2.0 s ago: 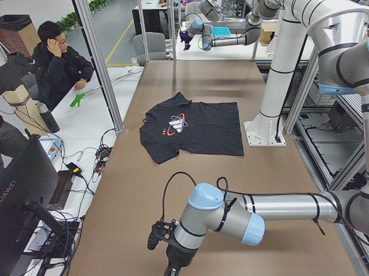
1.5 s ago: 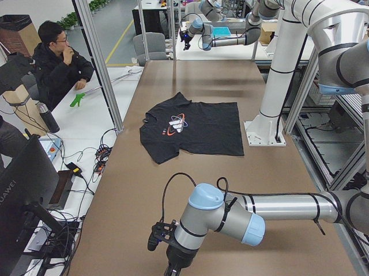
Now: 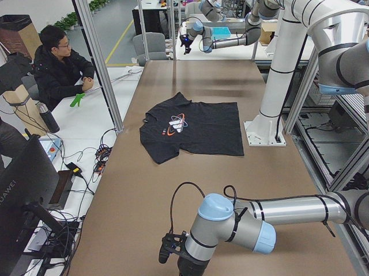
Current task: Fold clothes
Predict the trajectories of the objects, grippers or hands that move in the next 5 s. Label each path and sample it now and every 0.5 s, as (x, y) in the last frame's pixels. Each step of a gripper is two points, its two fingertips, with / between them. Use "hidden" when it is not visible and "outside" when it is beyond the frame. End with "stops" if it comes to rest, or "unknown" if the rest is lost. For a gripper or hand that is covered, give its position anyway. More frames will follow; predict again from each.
right gripper: (184, 55)/(189, 53) (183, 74)/(187, 72) (182, 90)/(186, 88) (181, 91)/(184, 89) (180, 92)/(183, 91) (180, 93)/(182, 92) (179, 92)/(180, 92) (178, 91)/(179, 91) (176, 96)/(178, 95) (175, 101)/(177, 101) (176, 104)/(177, 104)

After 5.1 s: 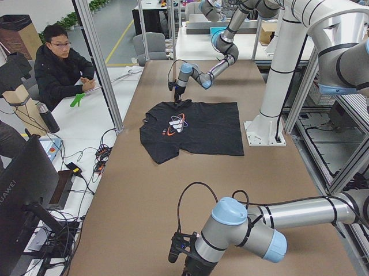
left gripper: outside (163, 271)/(171, 273) (158, 219)/(165, 220) (154, 167)/(158, 168) (154, 162)/(158, 163) (155, 160)/(159, 162) (155, 161)/(158, 162) (155, 161)/(157, 163) (157, 151)/(159, 152) (161, 139)/(163, 140) (164, 136)/(167, 138)
right gripper: (176, 104)/(178, 104) (177, 107)/(180, 106) (181, 104)/(184, 103) (185, 101)/(189, 100) (187, 101)/(190, 100) (188, 101)/(191, 100) stops

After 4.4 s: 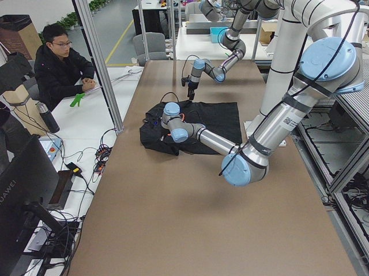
left gripper: (160, 140)/(162, 141) (163, 137)/(166, 138) (166, 134)/(169, 136) (169, 132)/(173, 133) (170, 131)/(175, 133) (174, 131)/(180, 132) (185, 131)/(190, 133) (195, 132)/(200, 134) (205, 134)/(210, 135) (211, 139)/(216, 140) (217, 144)/(222, 145)
right gripper: (189, 101)/(192, 101) (189, 102)/(193, 101) (190, 102)/(194, 102) (190, 103)/(194, 102) (191, 101)/(195, 100) (195, 100)/(199, 99) (210, 101)/(213, 101) (224, 102)/(227, 102) (235, 103)/(238, 103) (236, 102)/(238, 101) (236, 100)/(238, 100)

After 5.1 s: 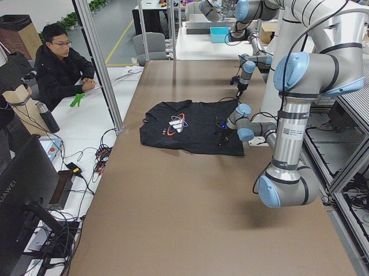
black printed T-shirt: (193, 127) (193, 127) (193, 127) (193, 127) (195, 127) (195, 126) (188, 126) (181, 125) (178, 125) (176, 125) (175, 124)
left gripper: (218, 145)/(223, 146) (227, 148)/(231, 149) (235, 152)/(239, 153) (243, 154)/(245, 154) (246, 148)/(248, 148) (242, 142)/(244, 142) (223, 137)/(225, 137) (204, 132)/(205, 132) (192, 129)/(194, 130) (184, 128)/(186, 129) (175, 129)/(177, 129)
right gripper: (236, 100)/(238, 100) (237, 100)/(238, 100) (237, 100)/(238, 100) (237, 100)/(238, 99) (237, 98)/(238, 97) (232, 94)/(233, 94) (216, 89)/(217, 89) (199, 83)/(201, 83) (188, 79)/(189, 79) (181, 78)/(182, 78) (175, 79)/(176, 79)

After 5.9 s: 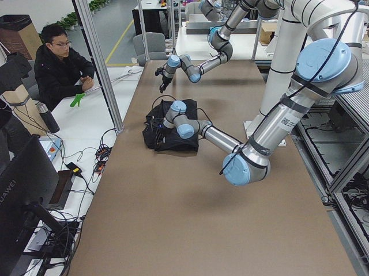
black printed T-shirt: (172, 126) (172, 126) (172, 126) (172, 126) (172, 126) (173, 126) (173, 126) (175, 126) (189, 125) (202, 123) (212, 122)
left gripper: (155, 147)/(157, 148) (154, 146)/(158, 147) (153, 145)/(158, 146) (152, 144)/(158, 146) (152, 144)/(158, 145) (152, 143)/(158, 144) (152, 141)/(158, 143) (153, 140)/(159, 141) (156, 138)/(162, 139) (160, 137)/(165, 138) (168, 138)/(174, 139)
right gripper: (160, 93)/(163, 93) (170, 95)/(172, 95) (179, 98)/(182, 98) (189, 100)/(192, 100) (192, 102)/(195, 102) (194, 102)/(196, 102) (195, 101)/(197, 101) (199, 101)/(201, 101) (218, 101)/(220, 101) (236, 102)/(239, 101) (247, 102)/(250, 101)

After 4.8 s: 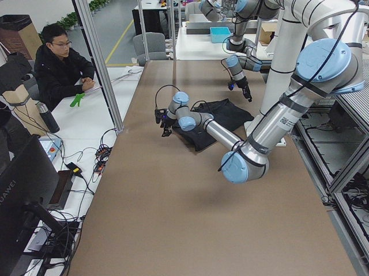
black printed T-shirt: (212, 122) (212, 122) (212, 122) (212, 122) (211, 122) (211, 122) (207, 124) (197, 127) (187, 131) (183, 132) (182, 132)
left gripper: (162, 136)/(168, 136) (182, 143)/(187, 144) (195, 148)/(200, 150) (196, 152)/(201, 152) (197, 153)/(201, 153) (198, 150)/(201, 151) (191, 147)/(194, 148) (169, 142)/(171, 143) (146, 137)/(149, 138) (140, 136)/(143, 137) (139, 136)/(142, 137)
right gripper: (248, 102)/(251, 101) (244, 102)/(247, 101) (241, 102)/(244, 101) (241, 102)/(243, 101) (240, 102)/(243, 101) (239, 101)/(242, 100) (237, 101)/(240, 100) (235, 101)/(237, 100) (232, 101)/(234, 101) (227, 101)/(229, 101) (221, 102)/(223, 102)

